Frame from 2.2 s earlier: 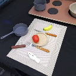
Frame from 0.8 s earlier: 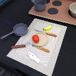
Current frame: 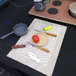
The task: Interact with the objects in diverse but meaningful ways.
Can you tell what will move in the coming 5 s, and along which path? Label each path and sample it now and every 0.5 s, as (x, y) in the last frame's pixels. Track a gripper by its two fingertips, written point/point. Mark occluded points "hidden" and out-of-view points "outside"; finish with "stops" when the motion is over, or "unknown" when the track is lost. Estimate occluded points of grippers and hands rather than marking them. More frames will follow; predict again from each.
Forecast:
yellow toy banana: (48, 28) (48, 28) (48, 28) (48, 28) (48, 28) (48, 28) (48, 28) (48, 28) (48, 26) (50, 23) (50, 20)
gripper: (42, 6)/(48, 1) (43, 13)/(48, 8) (45, 18)/(48, 12) (48, 22)/(48, 16) (49, 24)/(48, 18) (49, 25)/(48, 19) (49, 28)/(47, 22) (48, 29)/(47, 24) (48, 28)/(48, 27) (52, 26)/(52, 25) (51, 20)/(50, 18)

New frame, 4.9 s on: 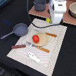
yellow toy banana: (51, 21) (45, 17) (40, 17) (35, 20) (30, 22) (29, 22) stops
gripper: (52, 21)/(51, 20) (46, 17)/(45, 15) (40, 17)/(39, 16) (34, 21)/(34, 19) (29, 23)/(29, 21) (29, 22)/(29, 18) (32, 14)/(32, 9) (34, 11)/(37, 6) (34, 9)/(41, 4) (35, 12)/(44, 7) (35, 18)/(45, 14)

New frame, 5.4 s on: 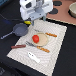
gripper: (34, 23)/(43, 19) (32, 29)/(42, 25) (31, 33)/(42, 30) (31, 35)/(41, 32) (31, 37)/(41, 34) (31, 40)/(40, 37) (33, 41)/(43, 38) (37, 41)/(40, 40) (39, 41)/(39, 41) (39, 42)/(40, 41) (36, 41)/(44, 39)

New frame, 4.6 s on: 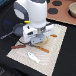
gripper: (38, 42)/(41, 41) (36, 41)/(45, 38) (35, 39)/(46, 36) (38, 38)/(45, 32) (39, 37)/(45, 30) (37, 37)/(45, 31) (33, 34)/(44, 32) (31, 32)/(41, 32) (33, 31)/(43, 33) (33, 31)/(43, 33) (32, 32)/(42, 34)

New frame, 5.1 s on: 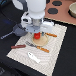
red toy tomato: (37, 35) (37, 35) (37, 35) (39, 34) (43, 27) (44, 22) (41, 22) (41, 23) (40, 24) stops
gripper: (32, 32)/(42, 34) (32, 33)/(42, 35) (34, 33)/(40, 34) (36, 32)/(42, 33) (41, 24)/(48, 25) (41, 20)/(47, 20) (39, 21)/(44, 21) (38, 22)/(43, 22) (39, 18)/(48, 17) (40, 12)/(50, 10) (37, 11)/(48, 8)

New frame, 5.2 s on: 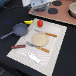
gripper: (35, 12)/(46, 9) (30, 19)/(41, 16) (26, 27)/(36, 23) (26, 37)/(34, 32) (30, 37)/(36, 30) (29, 38)/(33, 29) (26, 41)/(26, 31) (21, 43)/(21, 33) (19, 44)/(18, 35) (18, 47)/(17, 37) (18, 49)/(18, 40)

